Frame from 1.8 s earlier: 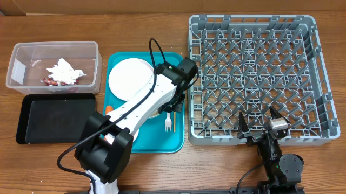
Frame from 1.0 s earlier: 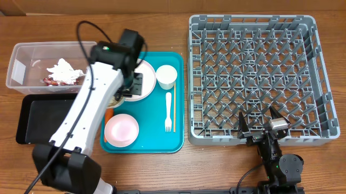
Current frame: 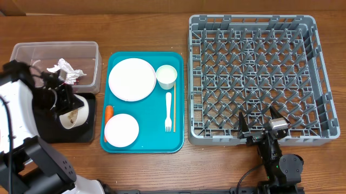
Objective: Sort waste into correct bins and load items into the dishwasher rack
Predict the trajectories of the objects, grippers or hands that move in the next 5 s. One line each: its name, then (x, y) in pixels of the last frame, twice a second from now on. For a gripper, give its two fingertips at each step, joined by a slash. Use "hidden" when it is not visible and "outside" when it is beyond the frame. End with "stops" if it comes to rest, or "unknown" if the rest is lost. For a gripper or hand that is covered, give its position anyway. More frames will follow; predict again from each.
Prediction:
white bowl: (74, 112) (67, 109) (61, 106) (55, 107) (50, 110) (48, 105) (57, 111) (71, 123) (72, 115) stops
rice and food scraps: (71, 114) (65, 115) (60, 116) (57, 121) (55, 128) stops
robot's left gripper: (84, 104)/(84, 104) (70, 109)/(70, 108) (62, 100)/(62, 100) (58, 103)/(58, 103) (52, 111)/(52, 111) (49, 107)/(49, 107) (49, 104)/(49, 103) (53, 101)/(53, 101) (56, 102)/(56, 102) (72, 88)/(73, 87) (85, 97)/(95, 94)

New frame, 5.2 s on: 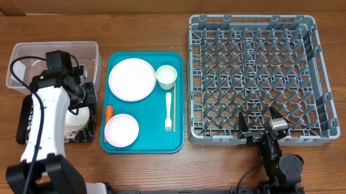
white bowl: (73, 115) (73, 116) (74, 116) (74, 116) (74, 117) (72, 113) (80, 108) (65, 108) (54, 108) (55, 107) (56, 105)
robot's left gripper: (84, 102)/(96, 100) (90, 110)/(99, 108) (89, 111)/(97, 108) (86, 112)/(94, 109) (90, 112)/(92, 112) (87, 110)/(87, 110) (94, 102)/(94, 102) (61, 99)/(61, 99) (51, 114)/(51, 114) (54, 109)/(54, 109) (57, 107)/(57, 107)

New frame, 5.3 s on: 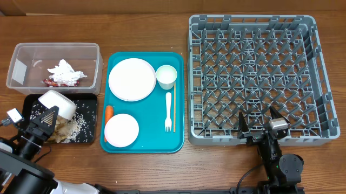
white bowl: (57, 105) (59, 103) (60, 93) (69, 74) (109, 63) (133, 68) (138, 74) (138, 78) (138, 80) stops
robot's left gripper: (57, 106)/(57, 106) (59, 105)/(59, 105) (58, 93)/(58, 93) (71, 70)/(71, 70) (125, 62)/(125, 62) (147, 65)/(147, 65) (148, 76)/(149, 76) (146, 75)/(151, 76) (142, 84)/(143, 84) (138, 97)/(140, 97) (125, 110)/(125, 110)

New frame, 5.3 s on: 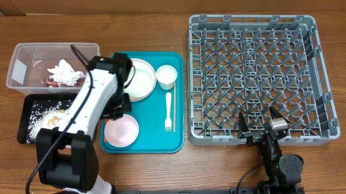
pink bowl: (122, 130) (122, 130) (122, 130) (122, 130) (122, 130) (123, 126) (123, 123) (124, 119) (124, 119) (125, 116) (127, 114)
robot's left gripper: (113, 120)/(113, 120) (107, 128)/(107, 128) (117, 130)/(117, 130) (129, 123)/(129, 123) (126, 117)/(126, 117) (103, 113)/(110, 111) (100, 122)/(110, 118) (103, 119)/(113, 116) (104, 118)/(114, 115) (105, 122)/(115, 119) (105, 122)/(117, 119)

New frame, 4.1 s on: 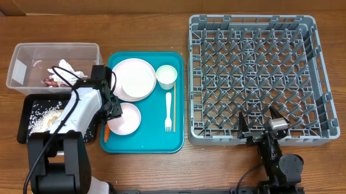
pink bowl: (124, 119) (126, 116) (127, 113) (129, 113) (128, 111) (131, 111) (134, 111) (137, 112) stops
orange carrot: (108, 123) (109, 124) (112, 123) (113, 123) (111, 122) (113, 121) (117, 121) (120, 121) stops
robot's left gripper: (105, 120)/(115, 116) (106, 122)/(115, 119) (108, 122)/(115, 120) (110, 122)/(115, 120) (108, 120)/(113, 119) (109, 116)/(114, 115) (116, 119)/(121, 118) (117, 119)/(122, 118) (112, 123)/(134, 118) (105, 113)/(126, 108) (111, 107)/(113, 107)

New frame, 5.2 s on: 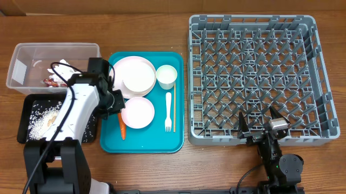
pink bowl: (138, 113) (138, 113) (139, 112) (143, 111) (144, 111) (145, 111) (145, 111) (147, 110) (152, 108) stops
robot's left gripper: (116, 112)/(119, 111) (118, 110)/(118, 110) (119, 115)/(119, 115) (122, 116)/(125, 115) (116, 117)/(126, 114) (117, 118)/(127, 116) (118, 117)/(127, 115) (113, 120)/(132, 116) (113, 120)/(131, 116) (116, 117)/(127, 115) (119, 119)/(123, 119)

